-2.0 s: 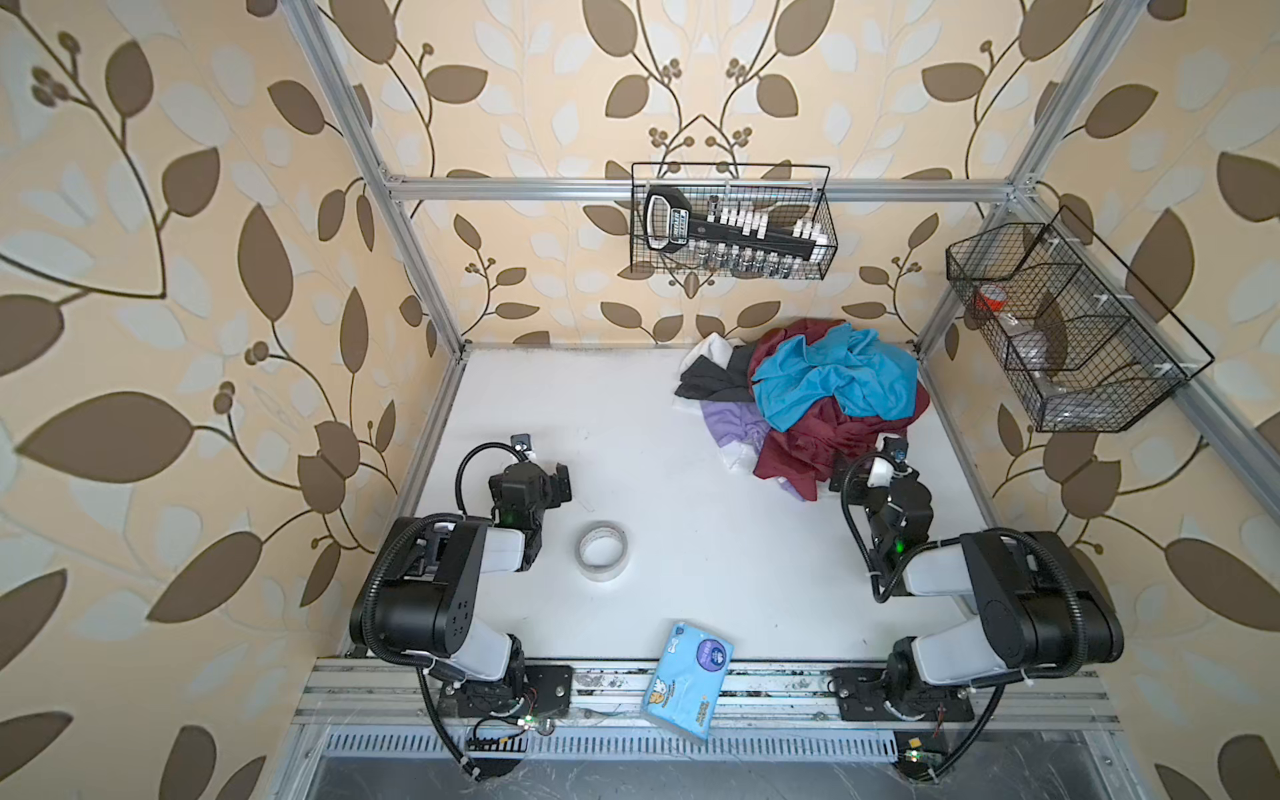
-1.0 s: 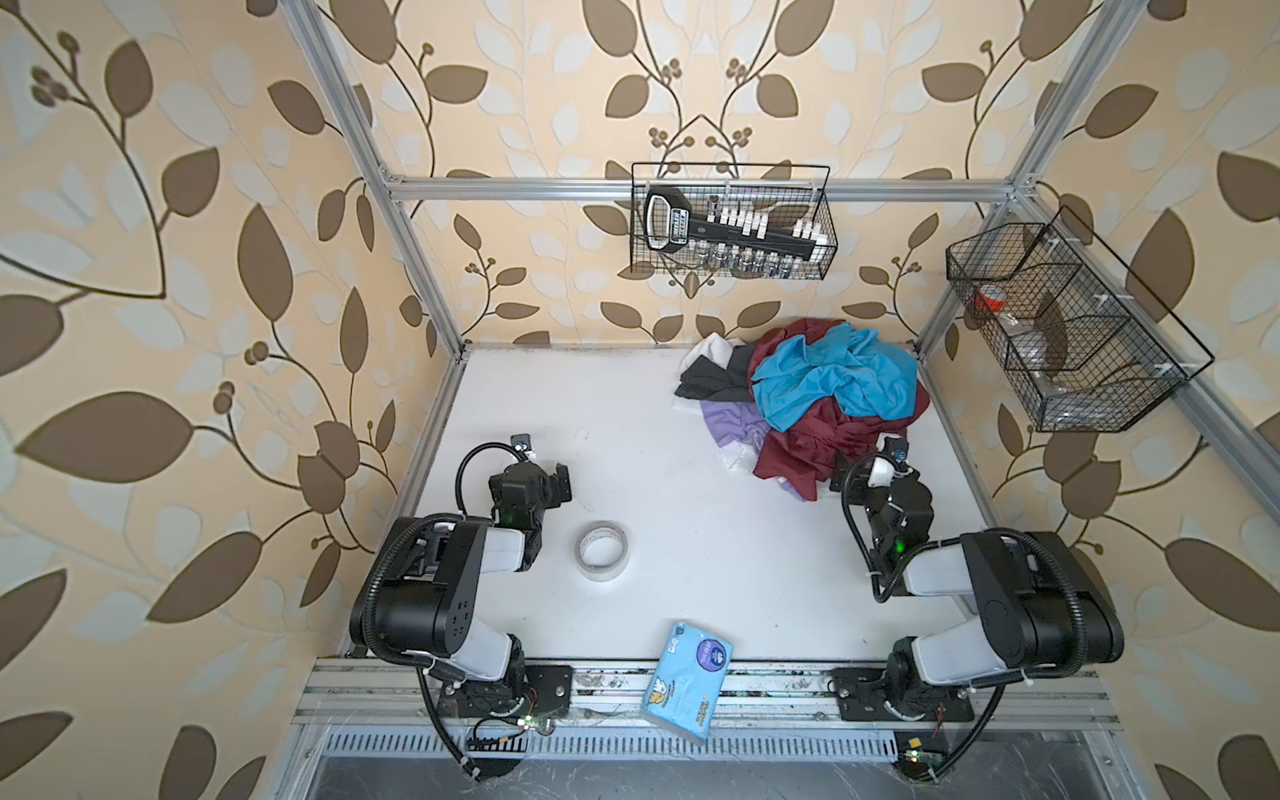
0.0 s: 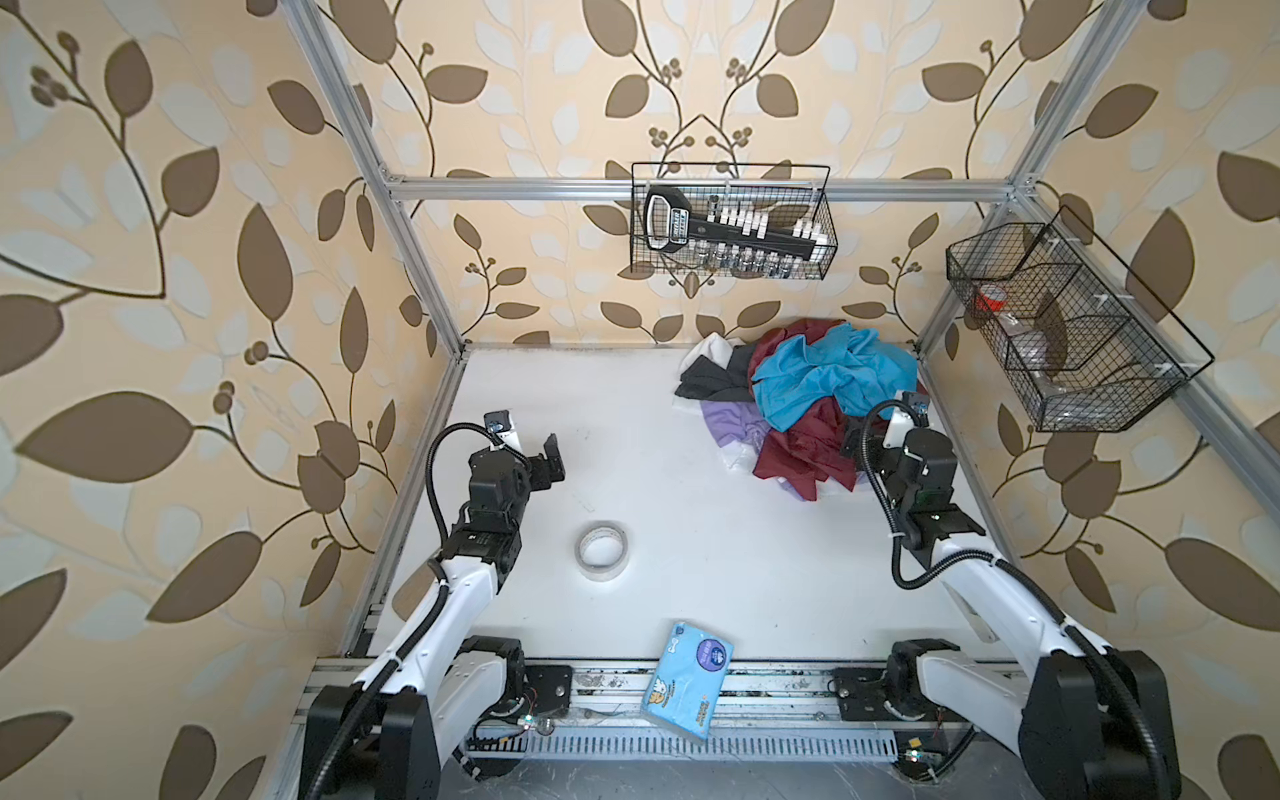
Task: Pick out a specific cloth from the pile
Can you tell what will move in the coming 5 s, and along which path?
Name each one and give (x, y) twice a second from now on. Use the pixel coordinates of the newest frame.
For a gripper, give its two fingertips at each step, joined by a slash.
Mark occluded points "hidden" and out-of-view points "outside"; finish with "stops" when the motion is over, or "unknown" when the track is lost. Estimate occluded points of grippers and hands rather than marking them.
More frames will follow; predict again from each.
purple cloth: (738, 424) (738, 424) (738, 424) (738, 424) (738, 424) (747, 423) (757, 423) (772, 416) (802, 383) (801, 369) (799, 351)
teal cloth: (836, 374) (836, 374) (836, 374) (836, 374) (836, 374) (840, 372) (844, 370) (854, 366) (863, 369) (849, 380) (841, 382)
white cloth: (732, 408) (732, 408) (732, 408) (732, 408) (732, 408) (737, 411) (743, 415) (750, 420) (757, 422) (743, 413) (739, 411)
left gripper: (488, 440)/(552, 434) (588, 455)/(629, 472) (619, 460)/(649, 490) stops
right gripper: (848, 426)/(914, 426) (773, 409)/(827, 399) (723, 420)/(751, 407) (730, 434)/(749, 423) (739, 439)/(749, 434) (749, 424)/(757, 420) (761, 404)/(767, 400) (778, 374)/(784, 370) (821, 320)/(826, 316) (840, 271)/(844, 267) (838, 255)/(842, 251)

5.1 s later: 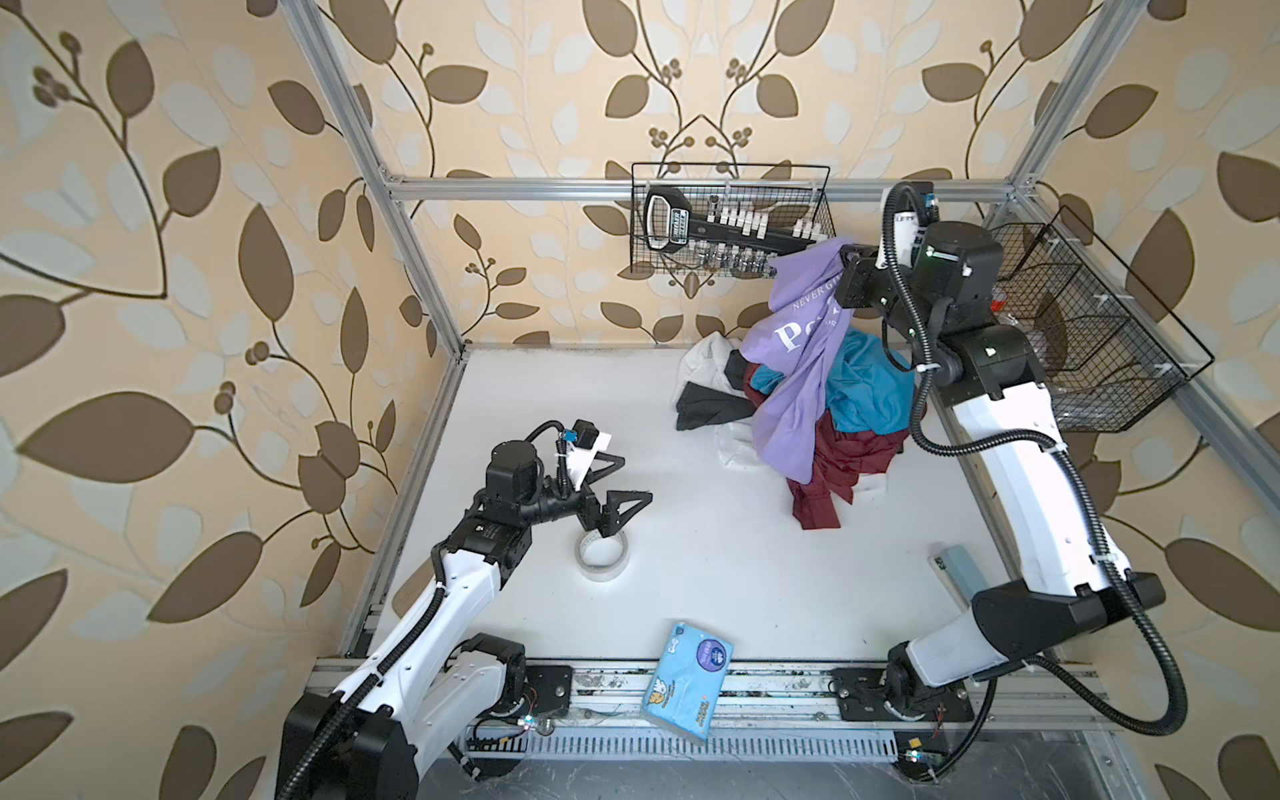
purple cloth: (798, 348) (704, 356) (611, 364) (620, 428) (635, 450) (631, 451) (619, 448) (578, 440) (562, 434) stops
left gripper: (626, 460)/(652, 494) (627, 459)/(654, 496) (628, 458)/(656, 498) (628, 458)/(656, 498) (628, 459)/(656, 499) (628, 460)/(656, 500) (628, 460)/(656, 500) (628, 460)/(656, 500) (626, 460)/(656, 498) (614, 457)/(647, 492) (573, 447)/(620, 467)
right gripper: (838, 252)/(842, 248) (732, 270)/(736, 266) (625, 288)/(629, 284) (606, 378)/(608, 374) (619, 432)/(621, 427) (622, 448)/(625, 442) (619, 451)/(621, 445) (590, 442)/(592, 436) (562, 426)/(564, 418) (621, 423)/(637, 409) (749, 416)/(795, 412)

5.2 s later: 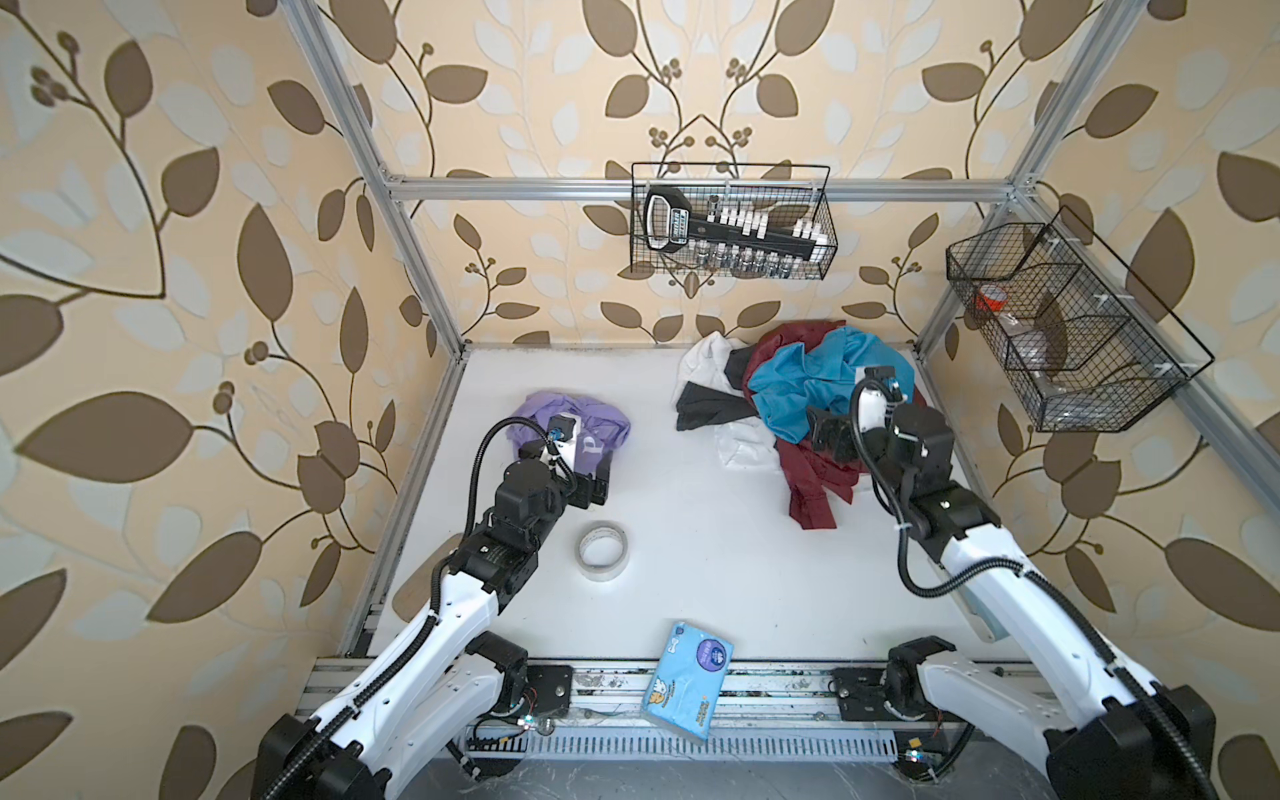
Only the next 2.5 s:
left gripper: (554, 442)/(608, 456) (518, 460)/(577, 463) (500, 468)/(563, 465) stops
right gripper: (808, 412)/(868, 414) (831, 439)/(890, 441) (842, 458)/(901, 462) (838, 463)/(900, 471) stops

